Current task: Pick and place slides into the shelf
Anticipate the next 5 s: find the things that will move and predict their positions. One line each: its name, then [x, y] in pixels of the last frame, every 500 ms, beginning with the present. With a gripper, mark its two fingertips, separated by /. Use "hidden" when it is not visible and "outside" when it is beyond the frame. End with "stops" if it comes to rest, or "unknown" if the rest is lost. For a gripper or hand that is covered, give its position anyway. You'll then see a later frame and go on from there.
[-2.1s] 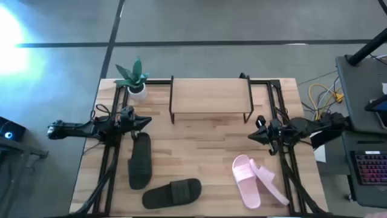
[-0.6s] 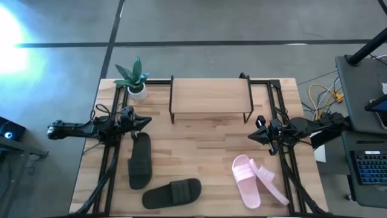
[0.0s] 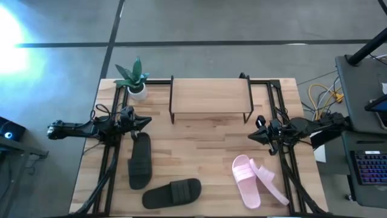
robot's right gripper: [248, 136]/[248, 136] [251, 127]/[251, 127] [275, 124]/[275, 124] [246, 140]/[246, 140] [274, 150]/[274, 150] [291, 162]/[291, 162] [272, 164]/[272, 164] [267, 164]/[267, 164] [260, 164]/[265, 161] [264, 172]/[269, 168] [267, 175]/[271, 172]

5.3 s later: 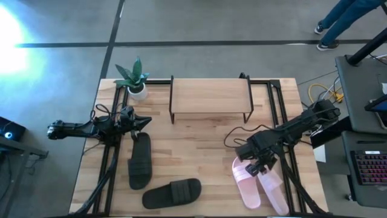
pink slide sandal: [272, 188] [274, 190] [276, 190] [279, 190] [278, 189] [271, 186] [268, 184] [268, 184] [268, 183] [267, 182] [260, 176]
robot's right gripper: [267, 174]/[270, 171] [270, 175]/[274, 171] [275, 177]/[280, 173] [282, 178]/[287, 174] [281, 175]/[285, 171] [267, 164]/[269, 160] [272, 177]/[273, 173] [274, 185]/[275, 179] [272, 183]/[274, 172] [268, 175]/[269, 167] [269, 164]/[269, 163]

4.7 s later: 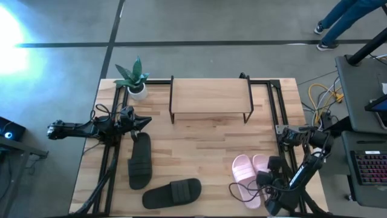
pink slide sandal: [267, 182] [256, 173] [243, 155] [224, 106] [221, 89] [221, 91] [223, 93] [221, 96] stops
robot's right gripper: [268, 169]/[269, 163] [269, 162]/[269, 162] [239, 141]/[239, 141] [225, 95]/[225, 95] [222, 77]/[222, 76] [223, 81]/[224, 81] [223, 86]/[224, 85] [224, 92]/[226, 87] [222, 90]/[223, 86] [220, 88]/[220, 87] [222, 92]/[222, 88]

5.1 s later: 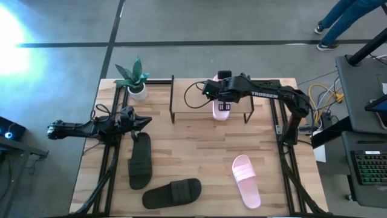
pink slide sandal: [246, 180] [246, 180] [246, 180] [246, 180] [246, 180] [246, 180] [245, 179] [244, 177] [236, 165] [213, 129] [197, 94]
robot's right gripper: [222, 92]/[222, 87] [224, 93]/[225, 87] [241, 126]/[241, 119] [254, 165]/[254, 158] [260, 187]/[260, 178] [249, 181]/[249, 171] [248, 172]/[248, 164] [244, 165]/[244, 161] [238, 155]/[238, 154] [215, 108]/[215, 108] [201, 80]/[202, 80]

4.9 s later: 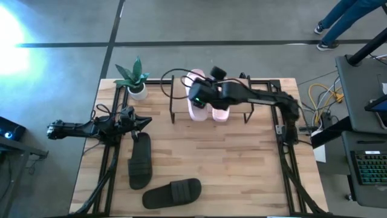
pink slide sandal: [197, 95] [199, 93] [204, 92] [206, 95] [206, 96] stops
robot's right gripper: [203, 82]/[203, 82] [207, 80]/[207, 80] [210, 81]/[210, 81] [211, 81]/[211, 81] [211, 84]/[211, 84] [210, 89]/[212, 86] [211, 90]/[213, 85] [219, 94]/[221, 90] [243, 97]/[243, 96] [241, 97]/[241, 96] [235, 95]/[235, 95]

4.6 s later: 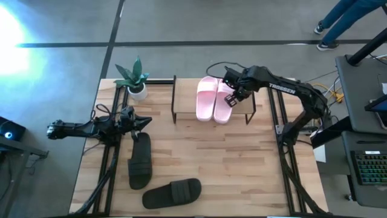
robot's left gripper: [151, 119]/[152, 119] [151, 119]/[152, 119] [151, 119]/[152, 119] [151, 119]/[152, 119] [135, 103]/[135, 103] [148, 121]/[148, 121] [135, 142]/[135, 142] [139, 147]/[139, 150] [137, 159]/[137, 163] [140, 159]/[140, 163] [143, 155]/[142, 160]
robot's right gripper: [239, 97]/[239, 96] [236, 94]/[236, 94] [241, 112]/[241, 112] [248, 143]/[248, 141] [247, 133]/[248, 131] [240, 122]/[242, 121] [236, 127]/[238, 126] [236, 133]/[237, 131] [241, 133]/[242, 131] stops

